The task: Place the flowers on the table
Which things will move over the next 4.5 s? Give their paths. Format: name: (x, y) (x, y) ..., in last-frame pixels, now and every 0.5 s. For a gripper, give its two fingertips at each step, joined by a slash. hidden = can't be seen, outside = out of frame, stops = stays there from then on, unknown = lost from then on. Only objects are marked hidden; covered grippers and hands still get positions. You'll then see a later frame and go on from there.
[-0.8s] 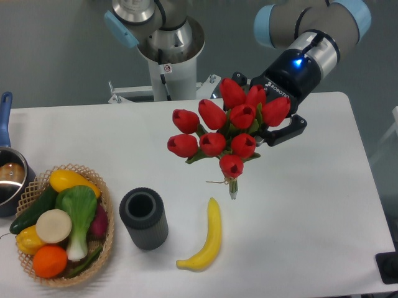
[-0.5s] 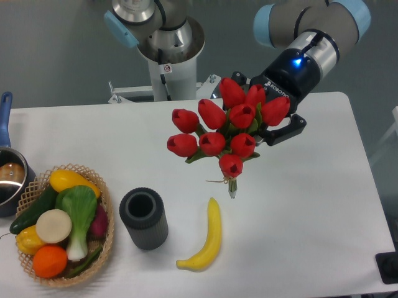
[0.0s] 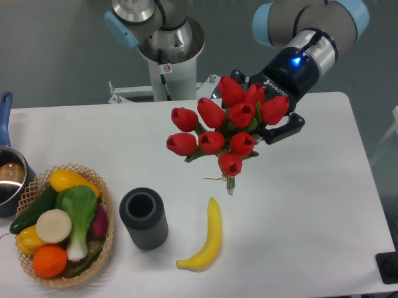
red tulip bouquet: (227, 130) (229, 138) (249, 146) (267, 154) (262, 160) (260, 167) (258, 174) (261, 179) stops
gripper: (239, 151)/(219, 134) (243, 158)/(222, 143) (270, 167)/(247, 158) (285, 151)/(264, 148) (274, 156)/(258, 153) (272, 163)/(257, 161) (268, 175)/(254, 172) (280, 183)/(254, 178) (302, 172)/(268, 166) (340, 160)/(304, 152)

